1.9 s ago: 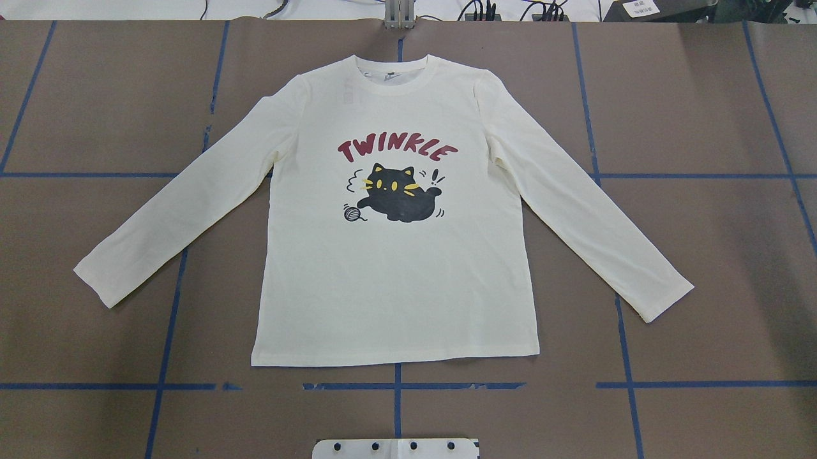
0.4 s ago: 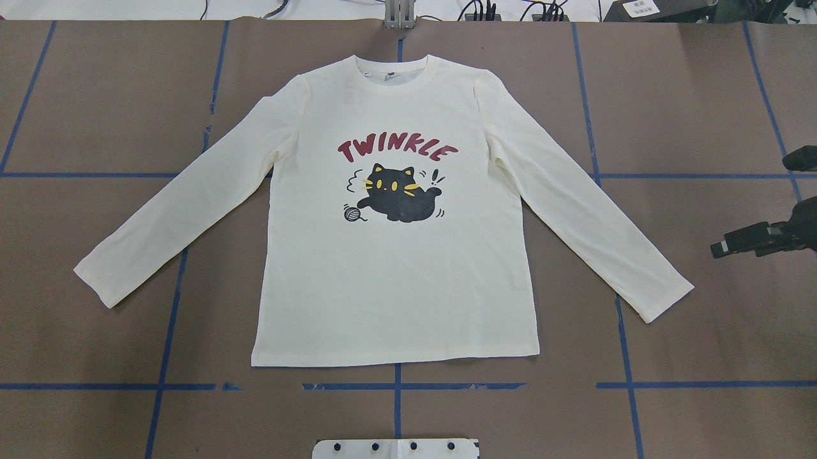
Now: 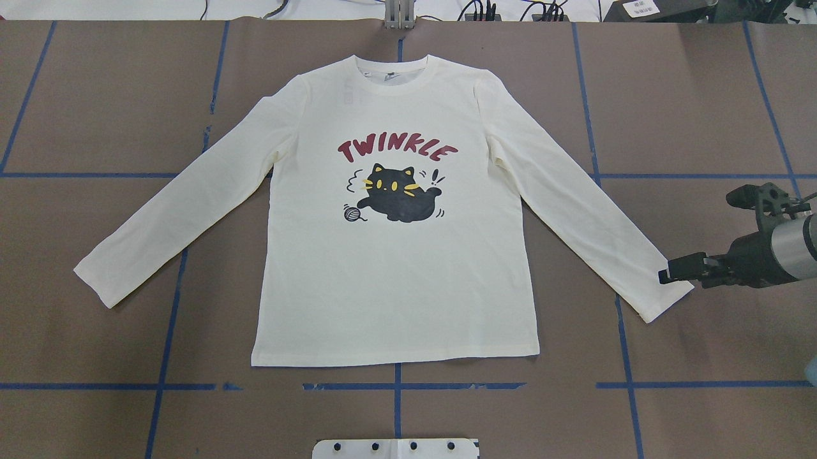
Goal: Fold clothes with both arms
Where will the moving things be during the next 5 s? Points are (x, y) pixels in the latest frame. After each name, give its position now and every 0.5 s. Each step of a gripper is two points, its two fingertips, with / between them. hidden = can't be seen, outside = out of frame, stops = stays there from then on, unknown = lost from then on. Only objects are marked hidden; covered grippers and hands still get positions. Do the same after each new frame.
white long-sleeved cat-print shirt: (391, 214) (391, 214) (391, 214) (391, 214) (391, 214) (389, 214) (387, 213) (380, 214) (372, 216) (365, 217) (365, 217)
robot's right gripper: (662, 278)/(702, 281) (660, 287)/(701, 296) (670, 281)/(709, 290) (671, 280)/(707, 288) (671, 282)/(705, 289) (678, 285)/(689, 288) (652, 253)/(653, 253) (506, 168)/(507, 168) (358, 194)/(359, 194) (277, 189)/(278, 189) (258, 202)/(258, 202)

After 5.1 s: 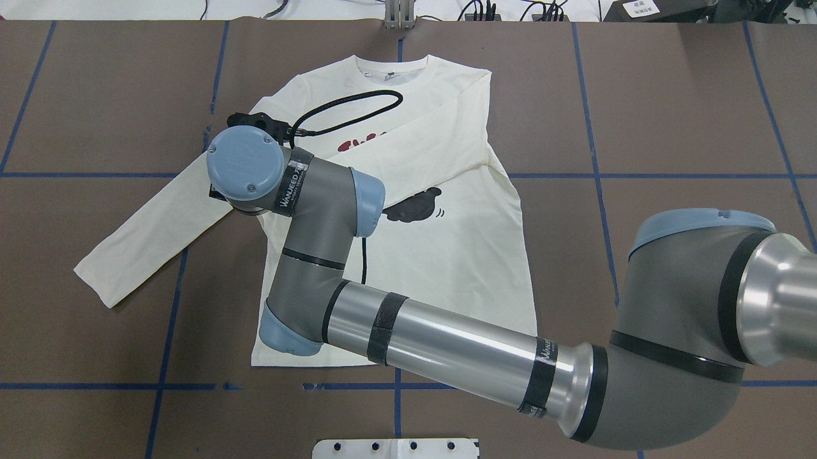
robot's left gripper: outside outside outside/(18, 227) (15, 253)/(60, 248) (22, 263)/(63, 259) (23, 265)/(64, 260) (55, 258)/(93, 253) (71, 266)/(104, 262) (71, 270)/(100, 267) (98, 264)/(99, 264) (179, 213)/(181, 212)
robot's right gripper: (256, 202)/(257, 202) (236, 192)/(263, 197) (297, 140)/(347, 158) (442, 116)/(489, 134) (530, 100)/(577, 117) (590, 104)/(638, 117) (626, 119)/(674, 130) (634, 125)/(683, 135) stops

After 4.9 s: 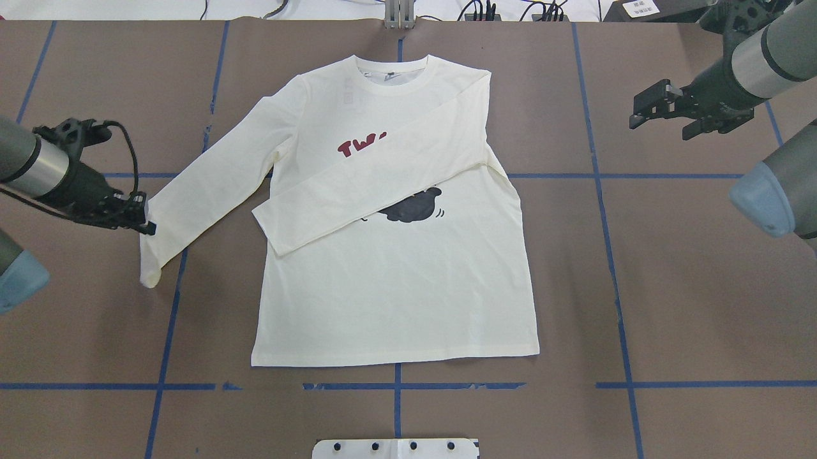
white long-sleeved cat-print shirt: (370, 215) (385, 219) (394, 221) stops
robot's left gripper: (158, 228)/(159, 228) (330, 163)/(332, 163) (480, 189)/(482, 188) (454, 189)/(485, 172) (331, 172)/(377, 148) (296, 176)/(343, 154) (294, 177)/(340, 155) (294, 177)/(340, 156) (274, 206)/(320, 183) (257, 347)/(302, 323) (241, 387)/(282, 364)
robot's right gripper: (633, 125)/(682, 135) (654, 134)/(704, 144) (663, 137)/(713, 147) (651, 142)/(701, 153) (553, 224)/(602, 241) (506, 318)/(548, 339) (515, 337)/(546, 354) (522, 344)/(545, 357) (531, 350)/(532, 350) (531, 343)/(531, 343) (531, 343)/(532, 344)

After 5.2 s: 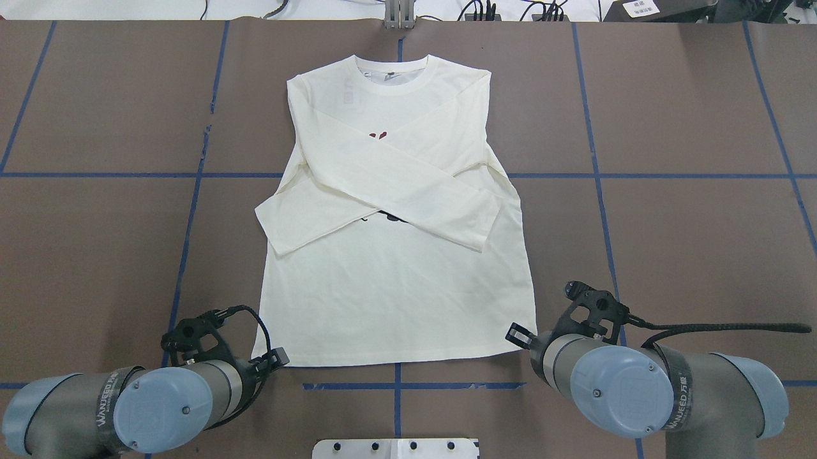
white long-sleeved cat-print shirt: (394, 221) (394, 221) (394, 221) (394, 221) (398, 235) (404, 255) (408, 273) (404, 234) (406, 200) (405, 187) (404, 180)
robot's left gripper: (238, 384)/(278, 362) (238, 371)/(275, 351) (240, 369)/(273, 351) (257, 365)/(270, 358) (279, 358)/(280, 358) (269, 376)/(269, 376) (276, 400)/(276, 400) (280, 318)/(280, 318) (286, 199)/(286, 199) (292, 145)/(292, 145) (296, 123)/(297, 123)
robot's right gripper: (531, 343)/(532, 343) (533, 343)/(534, 343) (533, 343)/(534, 344) (533, 343)/(534, 344) (534, 343)/(534, 344) (548, 372)/(549, 373) (568, 376)/(569, 377) (556, 271)/(557, 272) (545, 172)/(546, 172) (535, 130)/(536, 130) (523, 111)/(524, 112)

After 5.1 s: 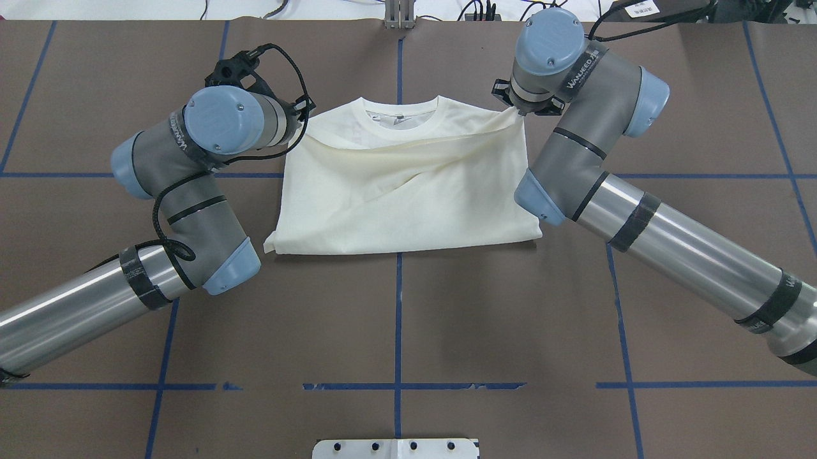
white long-sleeved cat-print shirt: (403, 180) (403, 180) (403, 180) (403, 180) (404, 180) (407, 182) (424, 204) (477, 278) (492, 321) stops
robot's left gripper: (296, 123)/(296, 122) (287, 117)/(298, 110) (278, 114)/(302, 98) (279, 113)/(303, 96) (278, 115)/(302, 98) (278, 115)/(301, 98) (277, 113)/(301, 96) (286, 115)/(310, 97) (302, 164)/(327, 143) (328, 273)/(354, 250) (326, 311)/(349, 291)
robot's right gripper: (523, 111)/(523, 111) (512, 106)/(521, 109) (498, 137)/(519, 147) (522, 206)/(548, 222) (519, 227)/(545, 242) (531, 236)/(536, 239) (549, 268)/(550, 268) (565, 403)/(566, 403) (552, 424)/(582, 442) (520, 261)/(565, 301) (515, 170)/(556, 209)

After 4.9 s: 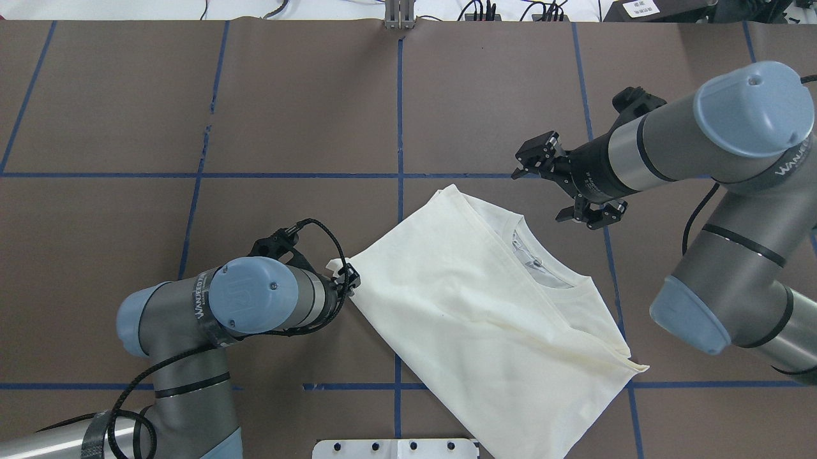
white long-sleeved cat-print shirt: (492, 321) (492, 321) (492, 321) (492, 321) (489, 319) (472, 306) (421, 242) (402, 217) (398, 211) stops
robot's left gripper: (327, 310)/(351, 290) (329, 306)/(350, 288) (333, 292)/(355, 276) (337, 281)/(358, 265) (340, 280)/(358, 267) (339, 246)/(340, 245) (323, 128)/(324, 128) (341, 81)/(343, 79) (320, 105)/(339, 90) stops
robot's right gripper: (516, 176)/(556, 215) (516, 167)/(556, 204) (516, 169)/(557, 206) (524, 167)/(564, 205) (527, 168)/(566, 205) (527, 169)/(566, 206) (500, 162)/(539, 196) (467, 194)/(506, 224) (445, 249)/(485, 275) (444, 273)/(482, 296) (457, 282)/(463, 286)

